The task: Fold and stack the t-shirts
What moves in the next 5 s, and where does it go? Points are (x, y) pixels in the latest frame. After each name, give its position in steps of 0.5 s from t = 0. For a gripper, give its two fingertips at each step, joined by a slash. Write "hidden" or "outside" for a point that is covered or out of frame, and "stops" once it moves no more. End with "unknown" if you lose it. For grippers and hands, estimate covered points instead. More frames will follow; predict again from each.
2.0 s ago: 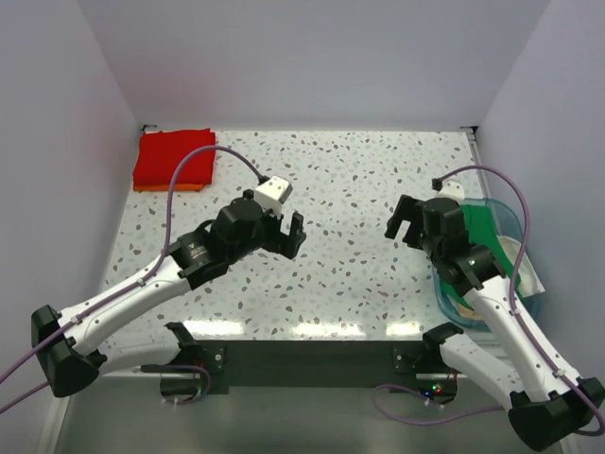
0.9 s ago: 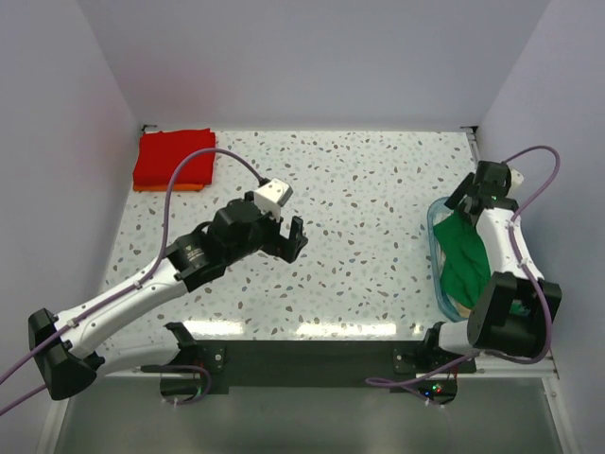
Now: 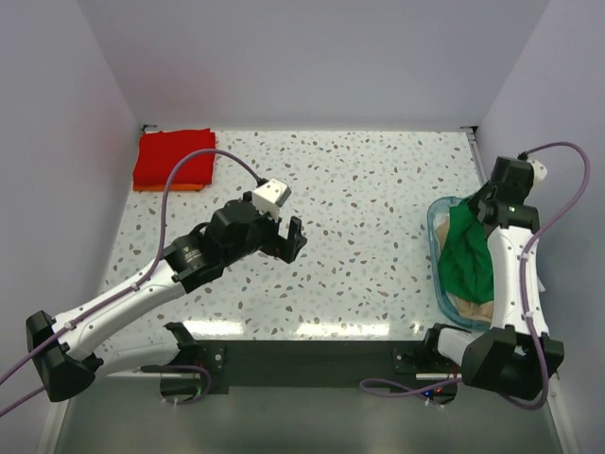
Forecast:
green t-shirt: (472, 251) (381, 171) (295, 227) (291, 234) (295, 235) (301, 234) (299, 224) (292, 203) (296, 162) (309, 99) (292, 162)
robot's left gripper: (276, 221)/(306, 239) (260, 211)/(292, 223) (243, 211)/(276, 215) (234, 255)/(262, 252) (242, 255)/(266, 249) (262, 233)/(263, 233) (242, 192)/(242, 192) (186, 173)/(186, 173) (217, 115)/(217, 115) (199, 31)/(199, 31) (203, 133)/(215, 126)
robot's right gripper: (479, 204)/(480, 205) (422, 117)/(424, 118) (340, 175)/(360, 178) (313, 251)/(332, 250) (323, 237)/(344, 238) (332, 231)/(332, 231) (356, 186)/(356, 186) (410, 150)/(410, 150) (398, 87)/(398, 87) (430, 28)/(430, 28) (399, 178)/(403, 180)

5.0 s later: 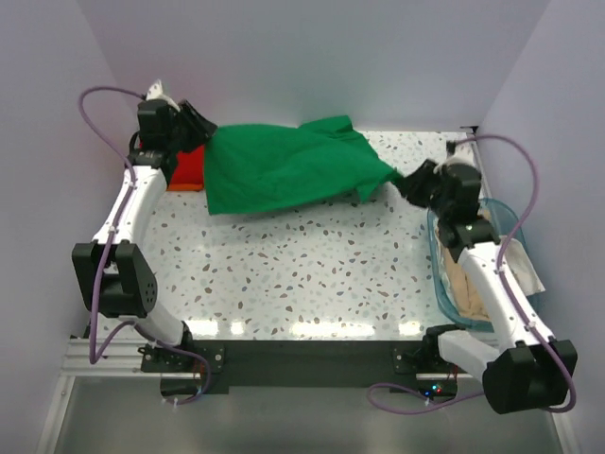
green t-shirt: (291, 166) (307, 178) (307, 178) (307, 178) (304, 182) (301, 187) (301, 187) (300, 187) (304, 201) (307, 216) (304, 206)
robot's left gripper: (203, 134)/(215, 126) (205, 229)/(220, 214) (226, 239)/(236, 231) (233, 233)/(234, 232) (205, 227)/(205, 227) (197, 235)/(197, 235) (197, 232)/(197, 232) (198, 232)/(198, 232) (195, 246)/(195, 246) (191, 251)/(191, 251) (200, 236)/(200, 236)
robot's right gripper: (399, 179)/(403, 180) (377, 244)/(390, 250) (380, 226)/(394, 233) (381, 222)/(395, 229) (384, 228)/(399, 236) (374, 236)/(391, 243) (374, 250)/(391, 255) (372, 256)/(373, 256) (386, 271)/(386, 271) (391, 289)/(391, 289) (374, 234)/(374, 234)

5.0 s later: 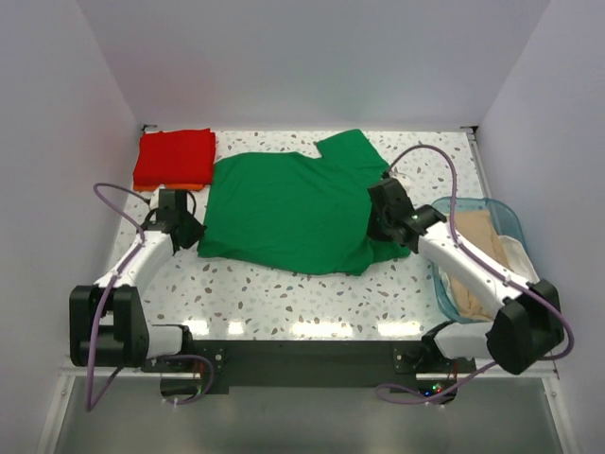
green t-shirt: (304, 206) (304, 199) (305, 196) stops
robot's left gripper: (200, 234)/(200, 234) (203, 218)/(203, 218) (201, 209)/(201, 209) (197, 206)/(197, 206) (201, 203)/(201, 203) (198, 198)/(206, 191) (192, 216)/(205, 203) (204, 230)/(216, 218) stops
robot's right gripper: (372, 231)/(372, 231) (374, 197)/(374, 197) (376, 191)/(376, 191) (382, 184)/(382, 184) (378, 186)/(378, 186) (380, 179)/(381, 180) (369, 188)/(383, 194) (349, 209)/(362, 214) (348, 209)/(356, 212) (338, 188)/(344, 191) (329, 168)/(346, 174)

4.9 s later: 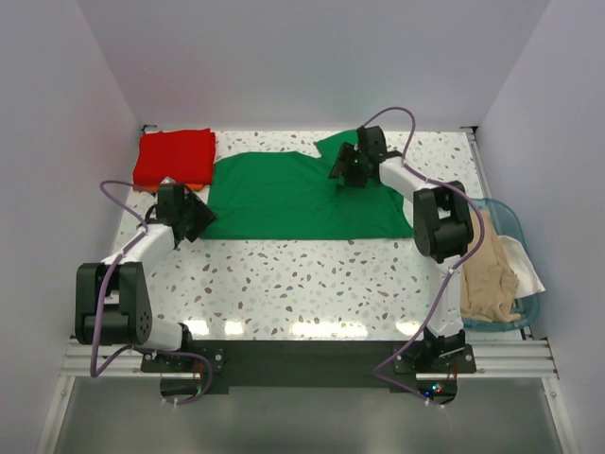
green t-shirt: (305, 193) (305, 193) (305, 193) (305, 193) (305, 193) (305, 203) (305, 228) (304, 236) stops
robot's left gripper: (205, 228)/(216, 216) (204, 228)/(215, 218) (201, 251)/(211, 241) (202, 241)/(211, 231) (205, 235)/(206, 234) (196, 239)/(196, 239) (185, 261)/(188, 257) (178, 229)/(190, 215) (199, 198)/(210, 190) (203, 190)/(216, 183) (213, 190)/(225, 185)
robot's right gripper: (330, 176)/(345, 182) (350, 183)/(366, 188) (377, 227)/(393, 234) (388, 234)/(403, 243) (396, 230)/(401, 233) (409, 222)/(409, 222) (411, 250)/(416, 253) (391, 231)/(409, 242) (370, 180)/(388, 186) (362, 163)/(380, 166) (362, 171)/(378, 173)

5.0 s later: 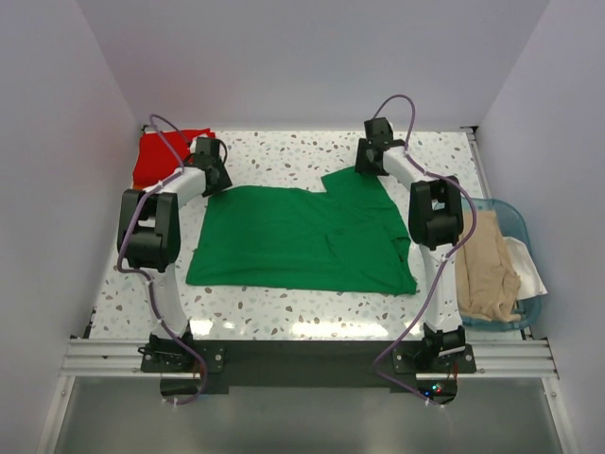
green t-shirt: (304, 236) (304, 236) (304, 236) (304, 237) (303, 238) (302, 239) (302, 239) (302, 243) (302, 252) stops
robot's left gripper: (213, 190)/(225, 185) (221, 191)/(222, 190) (216, 196)/(222, 194) (210, 197)/(223, 192) (208, 194)/(223, 187) (210, 200)/(225, 193) (218, 197)/(219, 196) (213, 195)/(214, 195) (205, 216)/(214, 210) (202, 211)/(213, 201) (207, 212)/(215, 208)
robot's right gripper: (362, 171)/(378, 173) (368, 172)/(369, 172) (374, 168)/(374, 168) (378, 166)/(378, 166) (381, 175)/(381, 175) (379, 185)/(379, 185) (380, 186)/(380, 186) (385, 193)/(385, 193) (391, 225)/(391, 225) (388, 243)/(388, 243) (386, 241)/(386, 241)

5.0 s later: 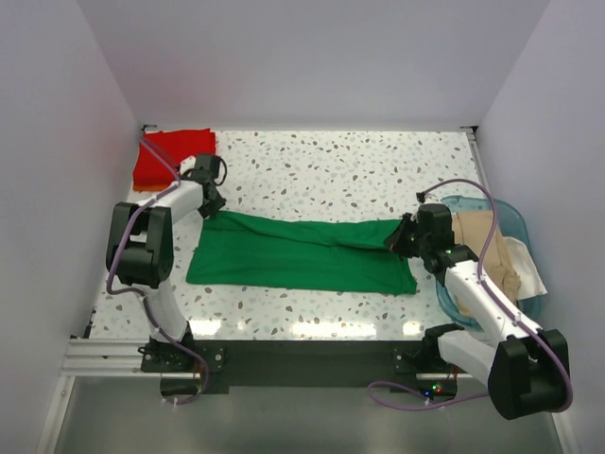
robot's left gripper: (209, 213)/(215, 209) (214, 226)/(219, 223) (211, 245)/(217, 241) (202, 229)/(212, 223) (206, 230)/(215, 224) (210, 231)/(217, 227) (213, 227)/(214, 226) (210, 229)/(212, 228) (205, 245)/(212, 240) (202, 228)/(211, 221) (207, 235)/(216, 228)

